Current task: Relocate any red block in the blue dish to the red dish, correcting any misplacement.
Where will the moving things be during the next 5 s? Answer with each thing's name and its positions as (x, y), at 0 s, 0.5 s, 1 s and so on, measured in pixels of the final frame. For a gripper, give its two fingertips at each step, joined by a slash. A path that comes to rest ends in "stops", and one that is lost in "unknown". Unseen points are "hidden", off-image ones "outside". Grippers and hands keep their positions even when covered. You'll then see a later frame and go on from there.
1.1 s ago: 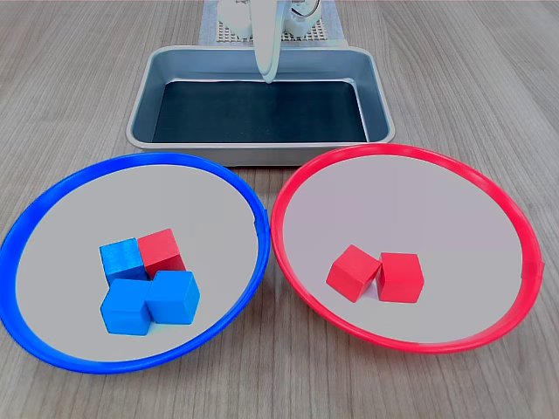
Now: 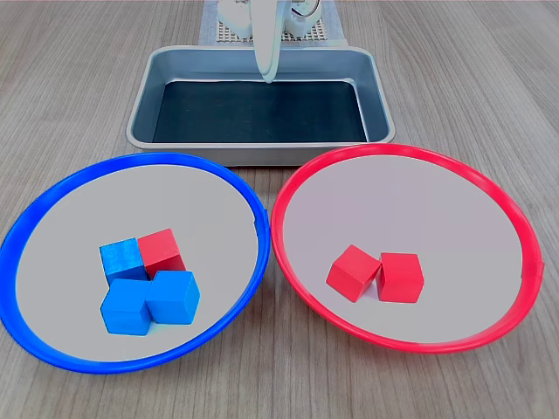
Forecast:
red block: (162, 255) (162, 255) (162, 255) (162, 255) (162, 255) (162, 255) (162, 255) (162, 255) (162, 254) (162, 251) (168, 245)
white robot gripper: (266, 76)/(269, 82) (266, 76)/(269, 82) (266, 76)/(269, 82) (266, 76)/(269, 82) (231, 91)/(236, 95) (197, 107)/(204, 108) (169, 162)/(186, 178) (149, 218)/(174, 251) (151, 233)/(172, 270) (153, 239)/(171, 274) (158, 237)/(173, 272)

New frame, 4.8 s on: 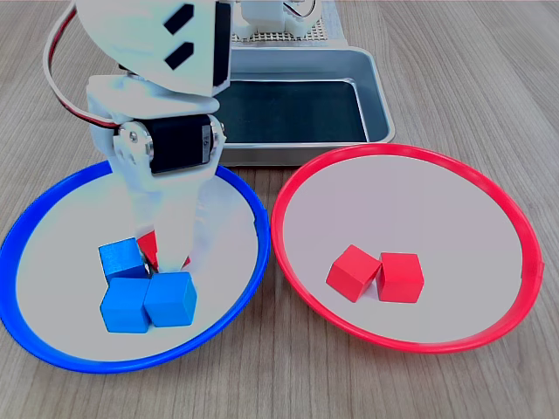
red block: (163, 250) (175, 238) (235, 187) (366, 183) (379, 218) (383, 236) stops
white robot gripper: (155, 241)/(170, 276) (164, 230)/(178, 267) (218, 182)/(244, 221) (343, 190)/(384, 212) (352, 210)/(397, 244) (356, 218)/(407, 252) (352, 164)/(384, 177) (314, 96)/(326, 95) (263, 59)/(265, 62) (262, 66)/(264, 70) (262, 73)/(263, 78)

